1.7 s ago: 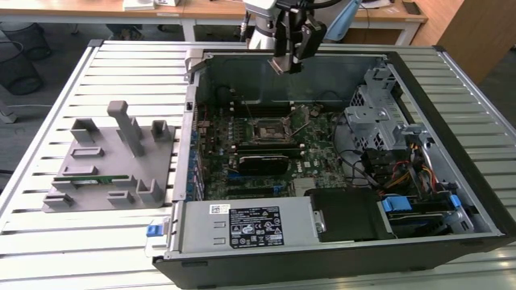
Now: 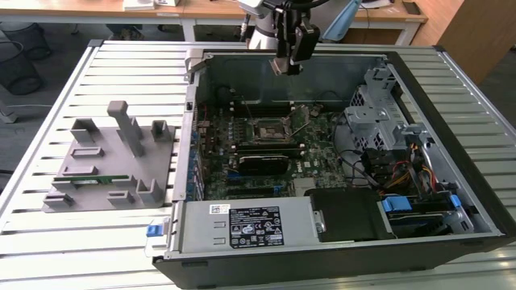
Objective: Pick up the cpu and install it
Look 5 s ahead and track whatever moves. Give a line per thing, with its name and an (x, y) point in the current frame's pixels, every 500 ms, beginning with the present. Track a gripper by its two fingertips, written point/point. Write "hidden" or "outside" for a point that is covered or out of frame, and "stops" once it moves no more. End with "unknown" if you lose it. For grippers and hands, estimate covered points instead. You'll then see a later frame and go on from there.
square silver CPU chip: (282, 66) (282, 68) (281, 70) (281, 72) (281, 74) (280, 76) (280, 79) (280, 81) (279, 83) (279, 84) (278, 87)
gripper: (291, 78)/(283, 63) (290, 79)/(282, 64) (288, 82)/(280, 67) (287, 84)/(281, 70) (287, 86)/(281, 71) (286, 88)/(281, 74) (286, 91)/(280, 76) (285, 92)/(280, 78) (285, 94)/(279, 79) (284, 96)/(279, 81) (284, 98)/(278, 83)

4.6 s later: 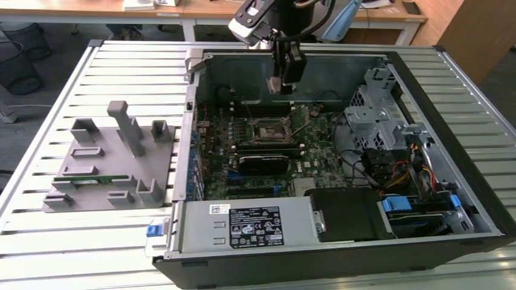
square silver CPU chip: (279, 85) (278, 87) (277, 90) (277, 92) (276, 95) (276, 97) (275, 98) (275, 100) (274, 101) (271, 101) (269, 99)
gripper: (284, 96)/(279, 82) (284, 98)/(278, 84) (283, 101)/(277, 86) (282, 105)/(277, 91) (281, 107)/(277, 92) (281, 109)/(277, 94) (281, 110)/(277, 96) (280, 112)/(276, 97) (279, 113)/(275, 99) (278, 115)/(274, 100) (273, 111)/(271, 97)

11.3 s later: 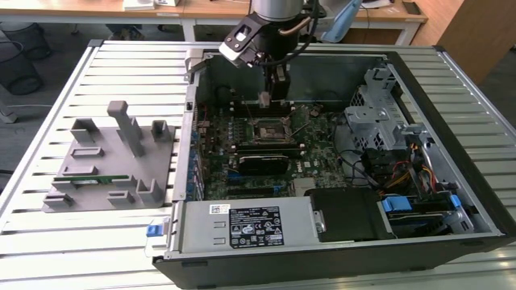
square silver CPU chip: (269, 99) (269, 100) (269, 102) (269, 103) (269, 104) (269, 106) (269, 108) (268, 110) stops
gripper: (273, 110)/(270, 96) (273, 112)/(270, 98) (273, 113)/(270, 99) (273, 115)/(269, 100) (273, 116)/(269, 101) (273, 117)/(269, 103) (272, 119)/(269, 105) (272, 121)/(269, 107) stops

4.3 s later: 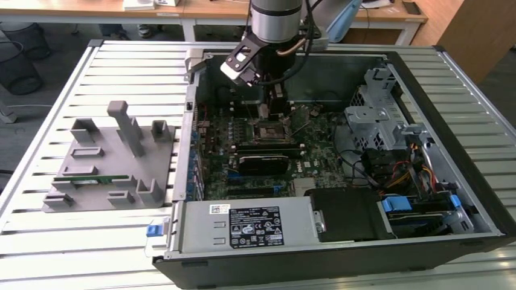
square silver CPU chip: (268, 110) (269, 112) (269, 113) (269, 114) (269, 115) (269, 117) (269, 118) (269, 119) (269, 121) stops
gripper: (272, 122)/(269, 108) (274, 123)/(270, 109) (274, 125)/(270, 110) (273, 126)/(270, 112) (273, 127)/(270, 113) (273, 128)/(270, 114) (273, 129)/(270, 115) (273, 130)/(270, 116) (273, 132)/(269, 118) stops

